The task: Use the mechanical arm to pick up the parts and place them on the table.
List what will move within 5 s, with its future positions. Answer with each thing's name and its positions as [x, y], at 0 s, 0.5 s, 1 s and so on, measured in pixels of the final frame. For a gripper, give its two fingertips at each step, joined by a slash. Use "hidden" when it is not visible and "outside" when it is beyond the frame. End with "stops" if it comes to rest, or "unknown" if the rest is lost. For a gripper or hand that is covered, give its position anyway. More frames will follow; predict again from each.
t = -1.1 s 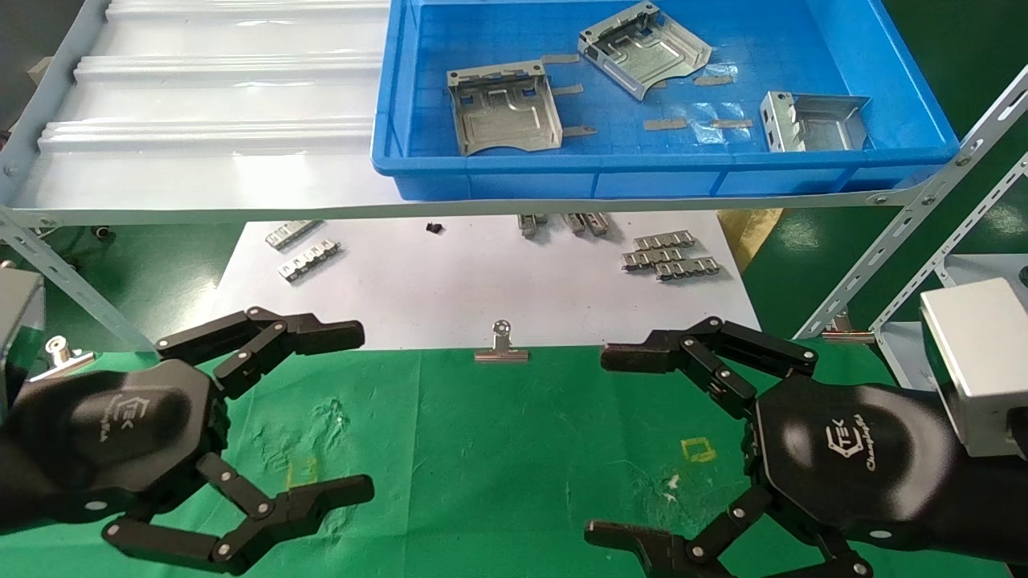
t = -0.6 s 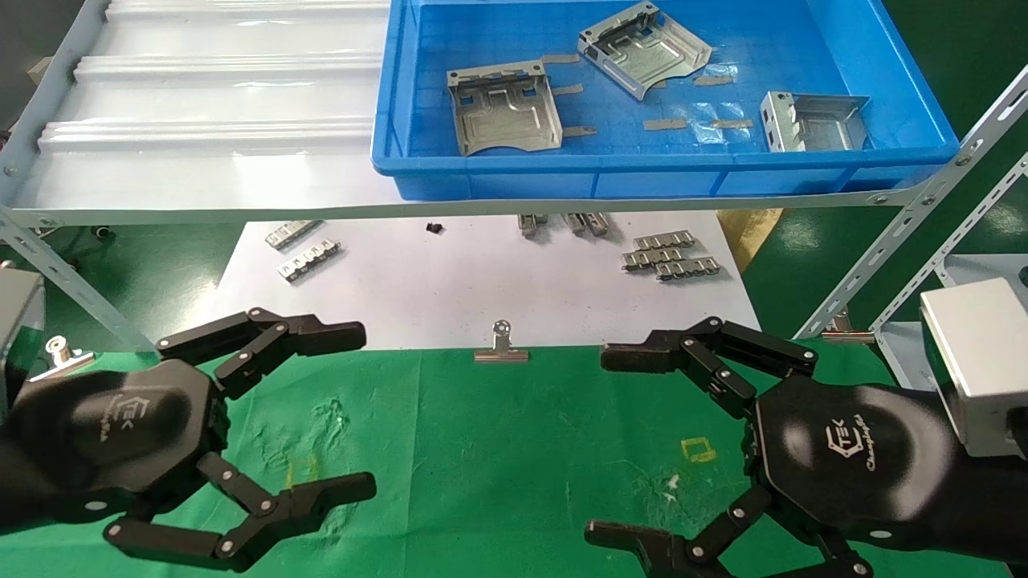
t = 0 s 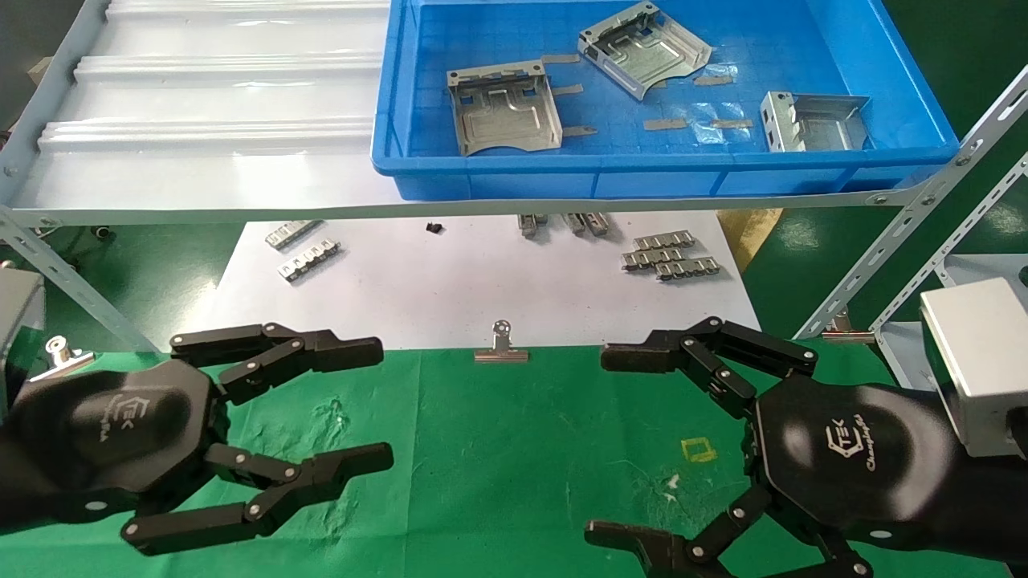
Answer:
square silver metal bracket: [644, 50] [644, 50] [644, 50] [644, 50] [645, 49] [648, 45] [641, 43] [623, 27] [595, 21] [656, 131] [679, 313]
left gripper: [381, 350]/[390, 456] [390, 377]/[396, 420] [392, 389]/[395, 405] [392, 390]/[395, 403] [392, 390]/[395, 403] [392, 390]/[395, 403] [392, 390]/[395, 404] [392, 387]/[397, 406] [387, 365]/[394, 435] [373, 342]/[383, 469] [363, 335]/[372, 485]
right gripper: [604, 358]/[586, 533] [604, 330]/[582, 498] [585, 115]/[531, 206] [614, 55]/[551, 112] [650, 46]/[587, 85] [644, 41]/[601, 66] [607, 52]/[587, 63] [589, 45]/[581, 51] [572, 46]/[566, 55] [647, 183]/[641, 194] [679, 366]/[677, 375]

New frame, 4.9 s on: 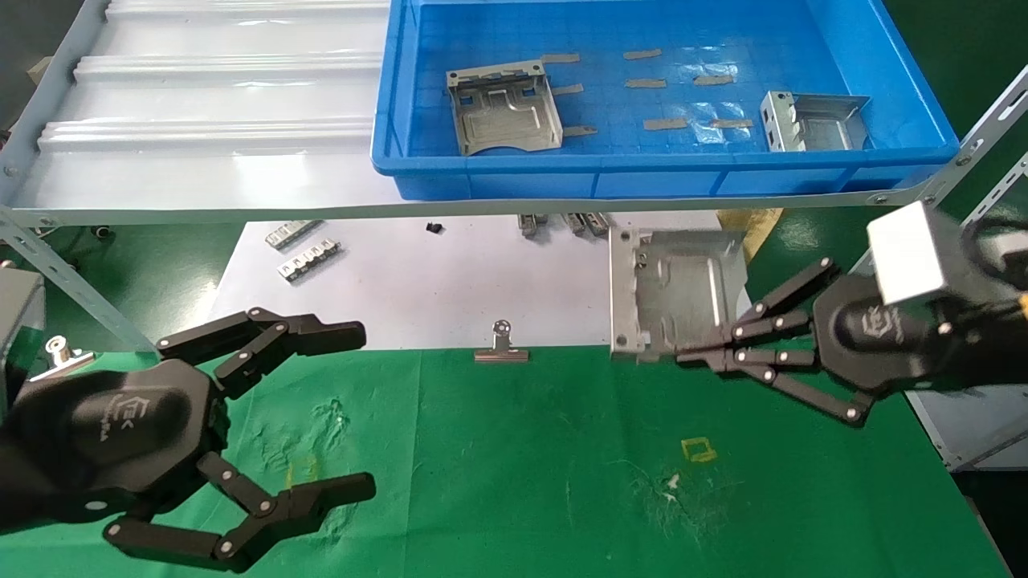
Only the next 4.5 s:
square silver metal bracket: [678, 294] [681, 391] [690, 432] [701, 442] [704, 450] stops
right gripper: [676, 348]/[675, 358] [689, 437]/[686, 445] [701, 473]/[697, 481] [710, 476]/[710, 488] [696, 442]/[701, 477] [672, 384]/[680, 452] [654, 375]/[660, 466] [606, 369]/[602, 469] [586, 357]/[572, 471] [585, 348]/[567, 474]

